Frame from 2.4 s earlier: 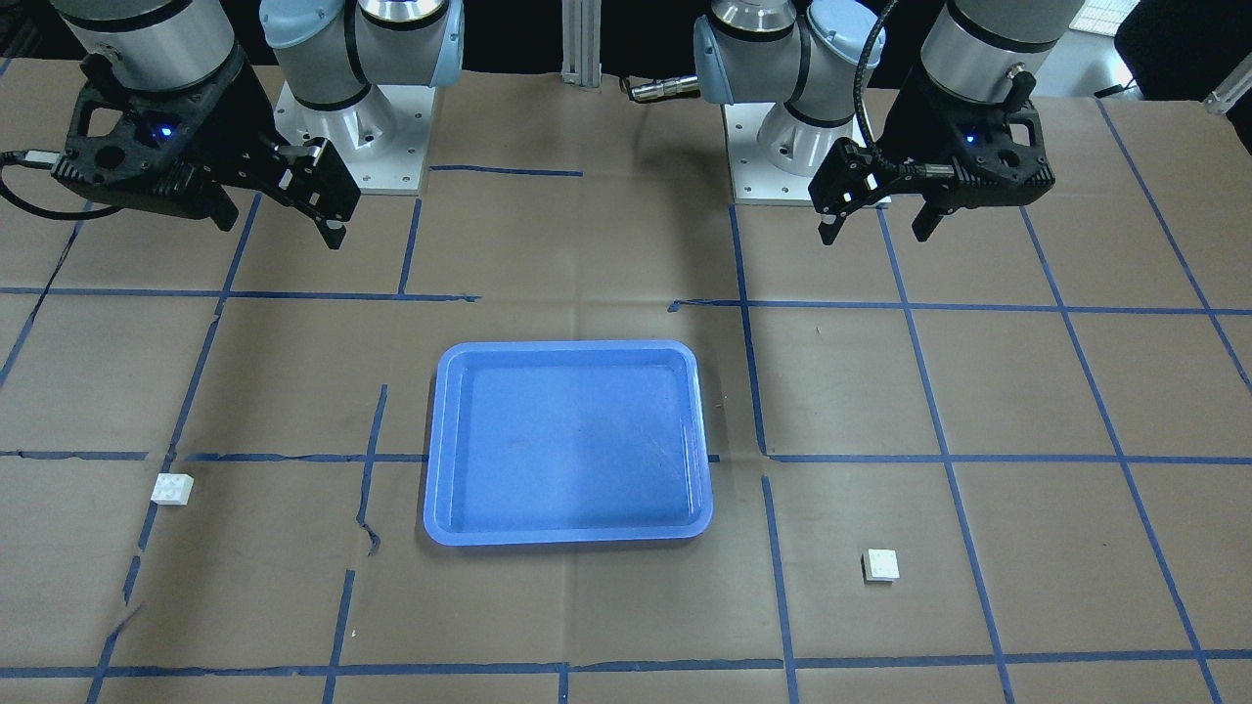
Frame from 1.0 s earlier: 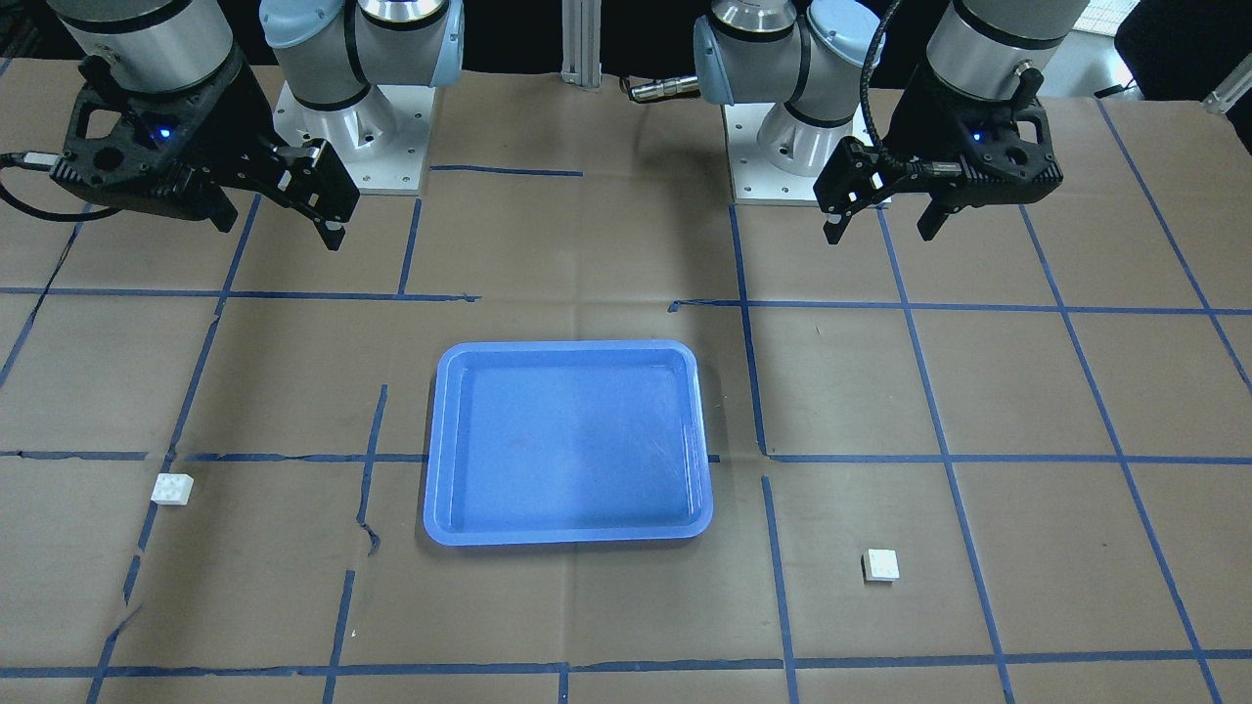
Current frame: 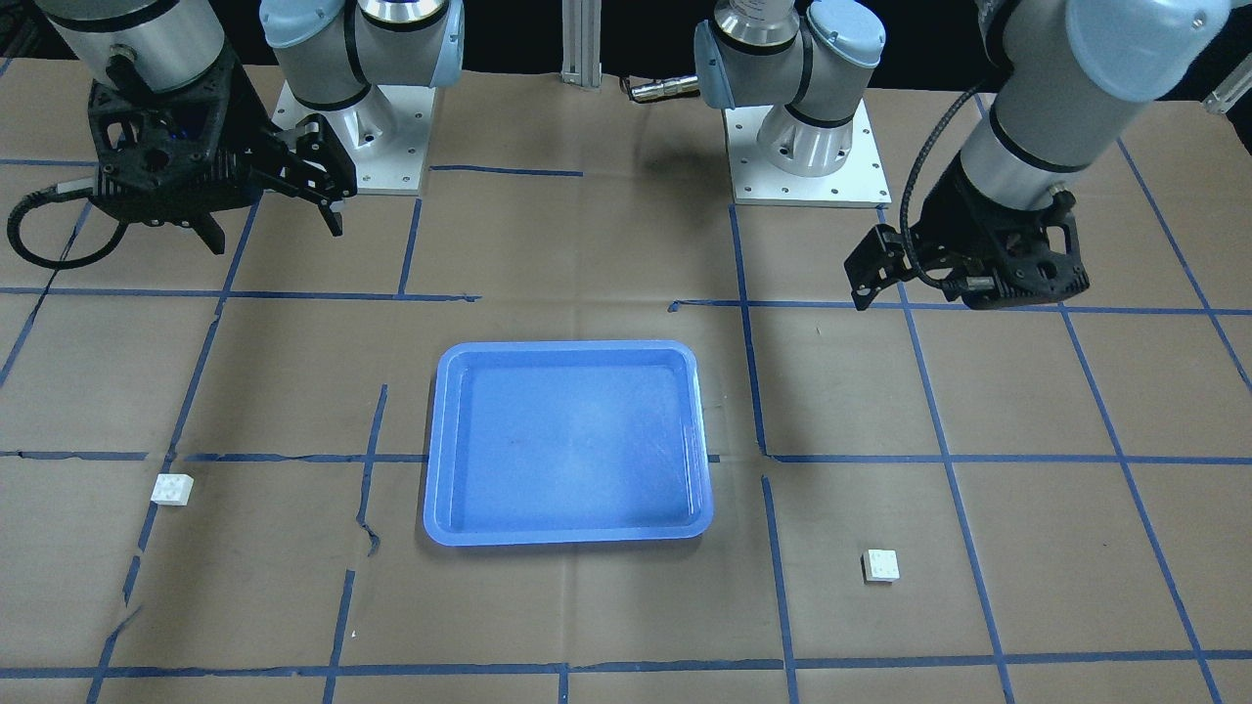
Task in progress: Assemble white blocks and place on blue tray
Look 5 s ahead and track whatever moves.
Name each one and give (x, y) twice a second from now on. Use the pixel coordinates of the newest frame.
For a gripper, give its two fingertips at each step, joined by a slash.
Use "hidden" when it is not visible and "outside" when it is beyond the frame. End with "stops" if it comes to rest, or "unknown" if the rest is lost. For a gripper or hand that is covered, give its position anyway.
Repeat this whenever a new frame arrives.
white block: (880, 565) (880, 565) (880, 565) (880, 565) (880, 565) (816, 546) (740, 507) (668, 458) (634, 447) (603, 436) (585, 428)
robot's left gripper: (957, 351)/(876, 359) (983, 485)/(908, 495) (947, 541)/(878, 548) (919, 564)/(851, 568) (898, 574)/(865, 575) (865, 568)/(836, 564) (756, 520)/(729, 506) (667, 468)/(654, 443) (623, 454)/(619, 428) (583, 443)/(582, 418) (578, 440)/(577, 411)
robot's right gripper: (334, 232)/(228, 260) (319, 255)/(221, 309) (252, 285)/(175, 363) (138, 340)/(88, 430) (76, 404)/(45, 494) (88, 443)/(65, 527) (120, 460)/(99, 539) (142, 465)/(121, 541) (180, 450)/(163, 522) stops

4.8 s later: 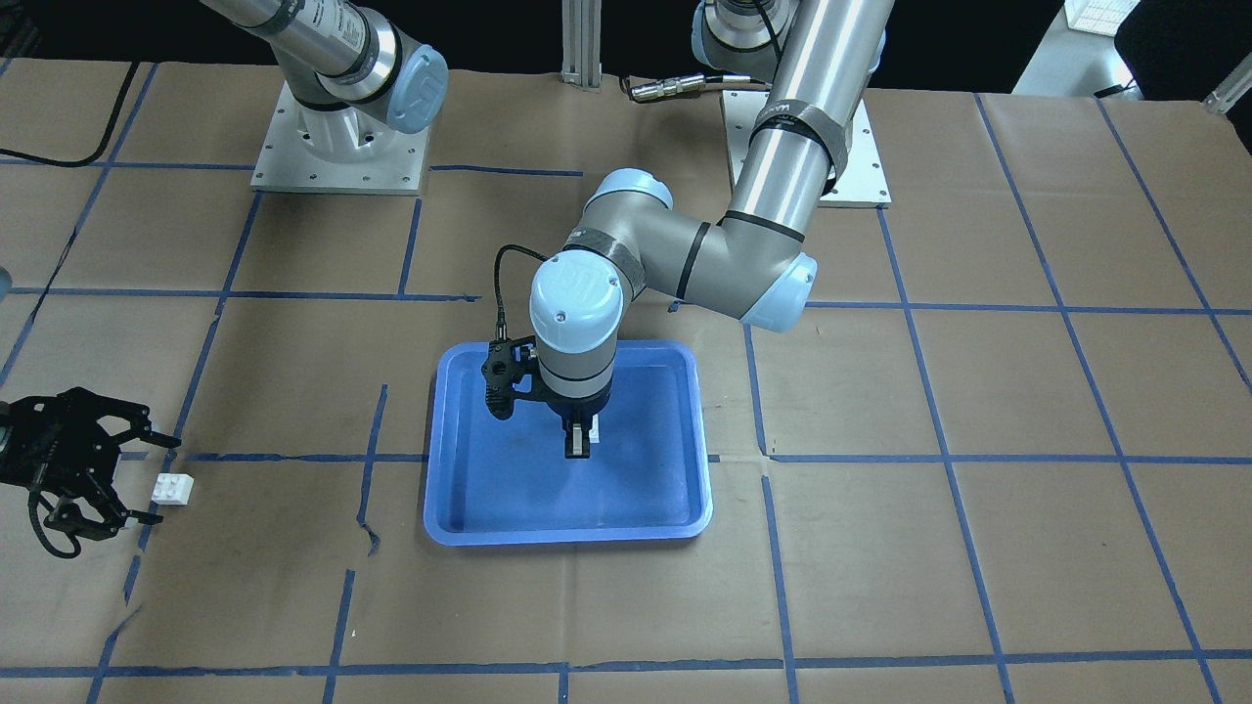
white block: (172, 489) (174, 487) (152, 488) (162, 483) (267, 459) (365, 442) (456, 432) (515, 427) (537, 428) (542, 428) (548, 428)
robot's left gripper: (577, 440)/(577, 415) (578, 442)/(577, 400) (614, 394)/(603, 326) (731, 287)/(700, 218) (812, 264)/(758, 201) (862, 239)/(780, 201) (892, 223)/(799, 212) stops
robot's right gripper: (178, 448)/(160, 518) (180, 463)/(167, 508) (167, 475)/(158, 503) (146, 473)/(135, 502) (238, 448)/(232, 478) (402, 417)/(401, 447) (485, 411)/(484, 438) (523, 414)/(523, 439) (537, 417)/(538, 441) (547, 415)/(547, 440) (552, 417)/(551, 442)

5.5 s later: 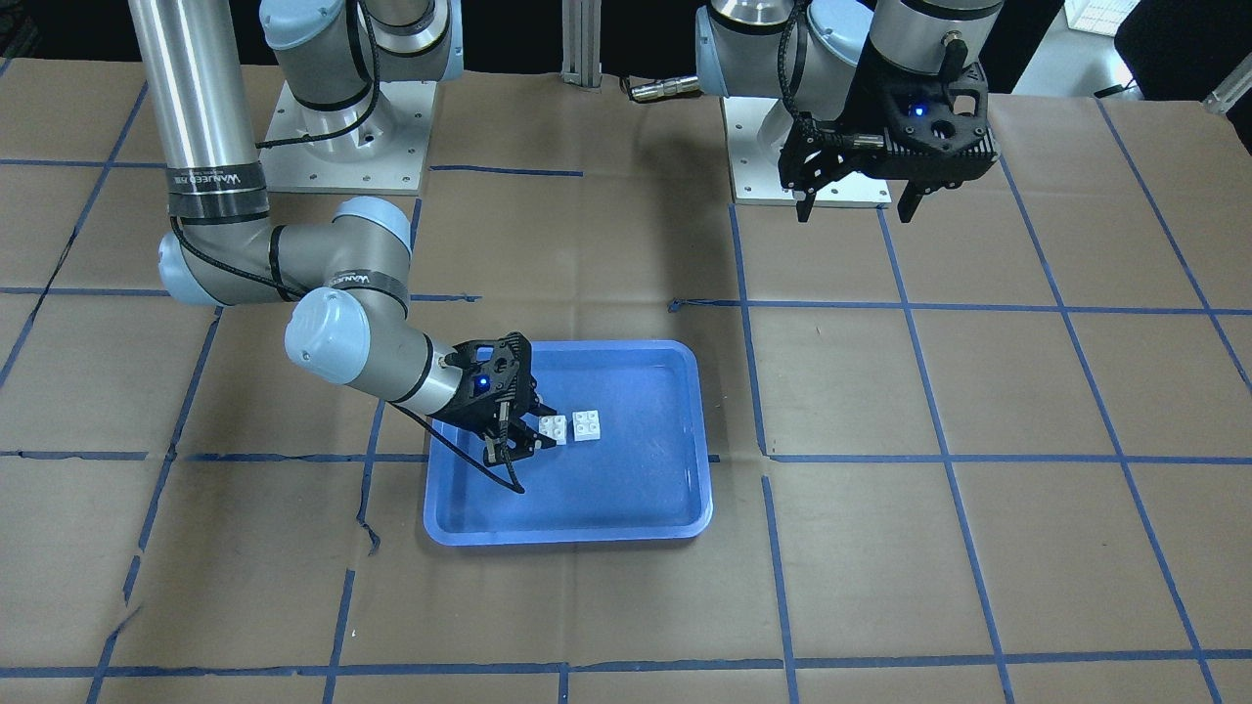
robot's right gripper: (554, 416)/(553, 441) (558, 413)/(557, 437) (564, 411)/(564, 435) (567, 410)/(566, 434) (567, 411)/(566, 435) (567, 409)/(567, 435) (567, 405)/(567, 439) (562, 391)/(554, 456) (542, 398)/(514, 464) (490, 397)/(438, 459) (397, 386)/(316, 432)

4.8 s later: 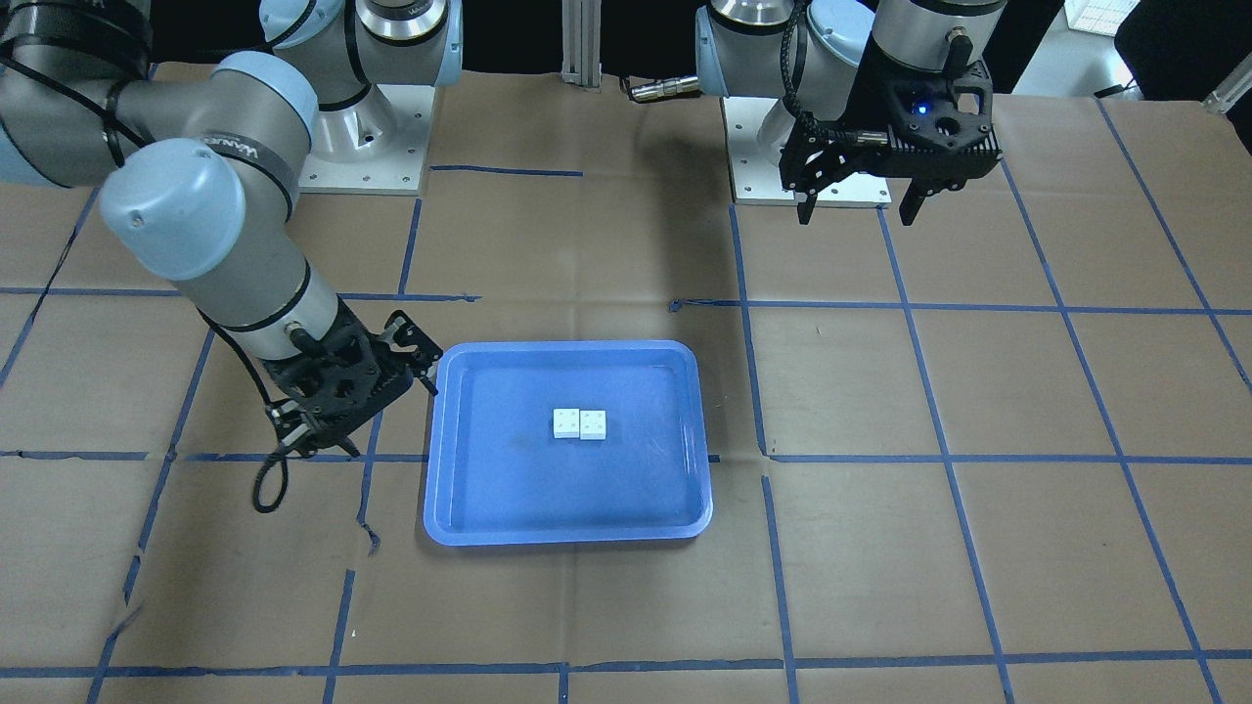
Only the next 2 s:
robot's right gripper: (435, 391)/(366, 447) (350, 356)/(255, 386) (310, 288)/(206, 293) (336, 227)/(233, 222) (345, 222)/(243, 218)

